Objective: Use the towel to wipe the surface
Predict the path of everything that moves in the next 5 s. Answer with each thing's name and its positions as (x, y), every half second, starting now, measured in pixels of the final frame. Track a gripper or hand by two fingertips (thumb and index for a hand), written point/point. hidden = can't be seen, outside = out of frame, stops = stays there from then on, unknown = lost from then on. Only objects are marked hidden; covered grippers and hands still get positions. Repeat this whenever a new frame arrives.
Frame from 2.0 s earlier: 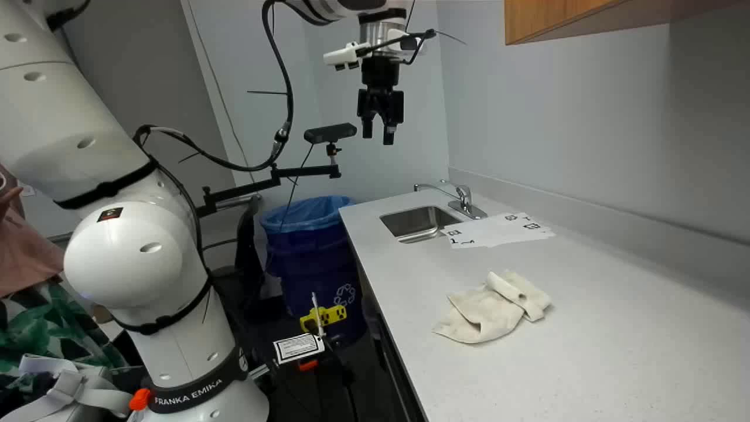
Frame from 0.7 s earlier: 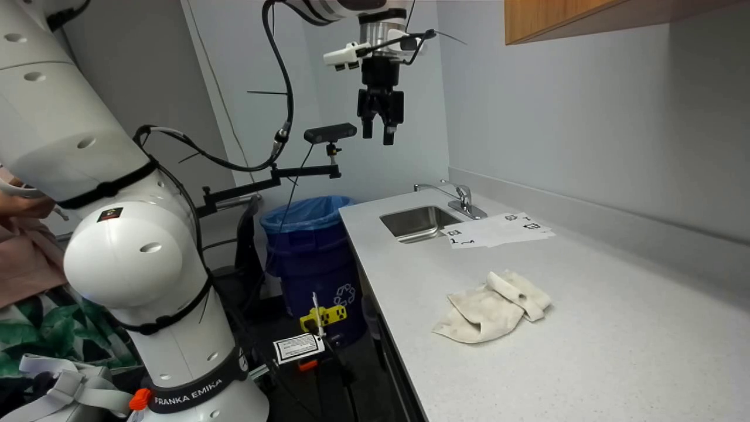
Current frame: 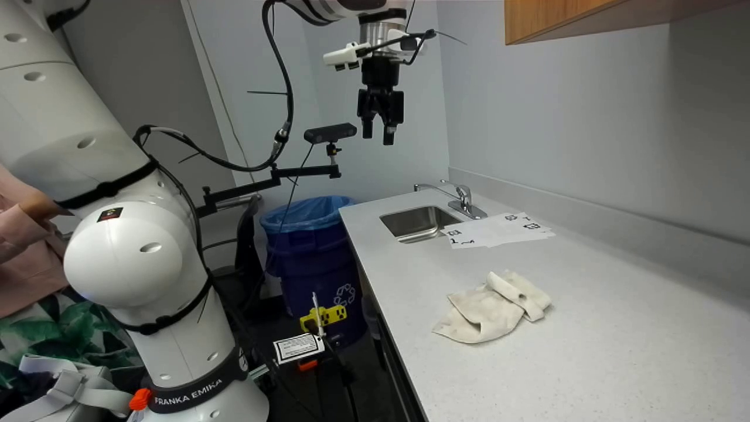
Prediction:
operator's hand: (50, 200)/(69, 212) (52, 215)/(70, 225) (53, 230)/(70, 238) (41, 206)/(63, 217) (29, 182)/(55, 197) outside outside outside outside outside outside
gripper: (386, 145)/(368, 139) (390, 147)/(370, 142) (393, 163)/(374, 158) (416, 191)/(397, 184) (423, 204)/(405, 195) (428, 216)/(410, 204) (464, 251)/(443, 233) (478, 269)/(457, 249) (479, 268)/(458, 250) (501, 292)/(477, 271) (510, 304)/(485, 280)

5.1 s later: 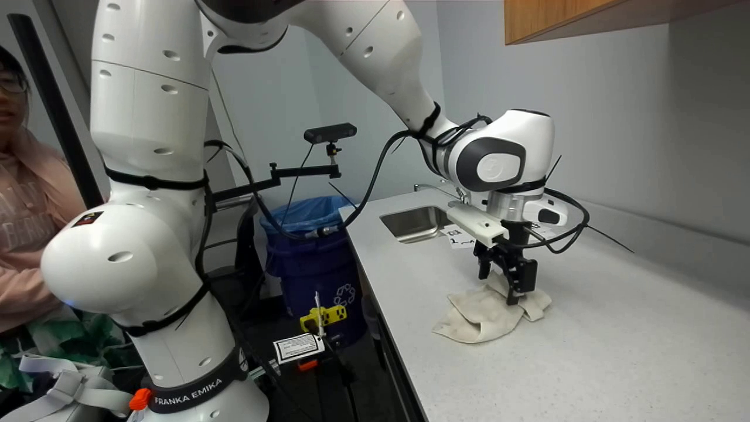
cream towel: (493, 308) (494, 309) (497, 309) (503, 306) (507, 299) (495, 283) (486, 269) (502, 267) (542, 274) (557, 279) (527, 270)
gripper: (511, 303)/(485, 280) (516, 309)/(490, 285) (521, 317)/(500, 297) (517, 308)/(512, 302) (516, 293)/(513, 291) (499, 278)/(496, 276) (486, 266)/(483, 265) (502, 265)/(499, 264) (560, 271)/(556, 271) (564, 278)/(561, 277) (533, 270)/(529, 270)

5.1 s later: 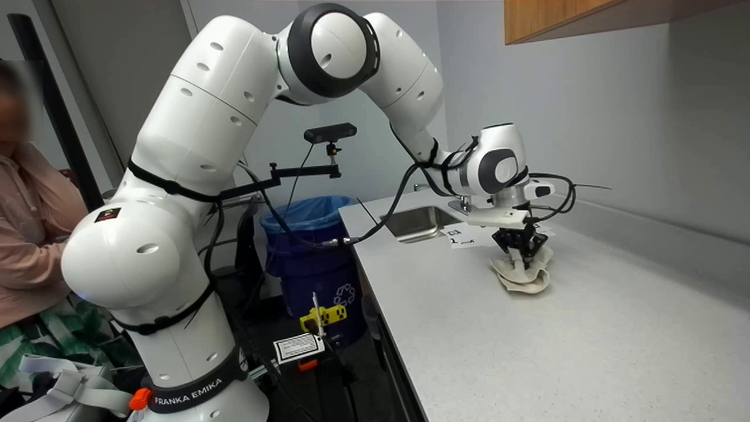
cream towel: (523, 268) (480, 263) (485, 266) (532, 280) (537, 280) (514, 276) (486, 272) (469, 270) (498, 275) (527, 281) (518, 290)
gripper: (526, 269)/(522, 269) (481, 263)/(478, 263) (493, 267)/(490, 266) (548, 278)/(545, 277) (545, 281)/(542, 280) (507, 272)/(504, 271) (468, 268)/(465, 267) (471, 269)/(468, 268) (528, 276)/(524, 275) (555, 273)/(552, 272) (528, 287)/(525, 286)

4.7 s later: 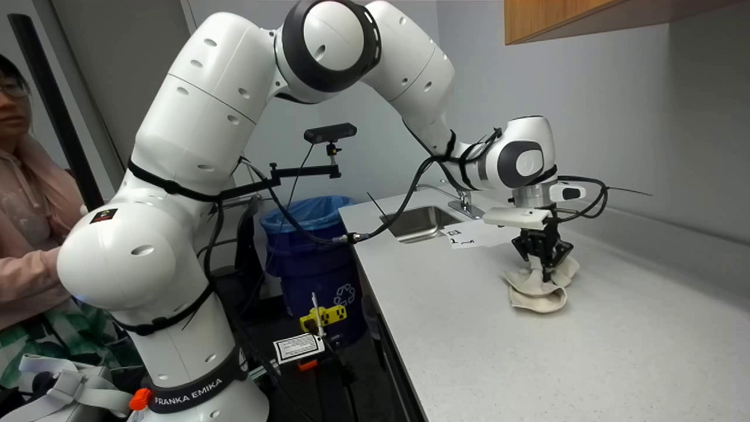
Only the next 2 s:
cream towel: (540, 284) (498, 295) (457, 306) (445, 308) (438, 309)
operator's hand: outside outside (22, 195)/(54, 188) (15, 183)/(46, 176) (7, 169)/(36, 162)
gripper: (546, 280)/(543, 279) (508, 292)/(505, 291) (469, 303)/(466, 301) (451, 304)/(436, 294) (450, 289)/(425, 275)

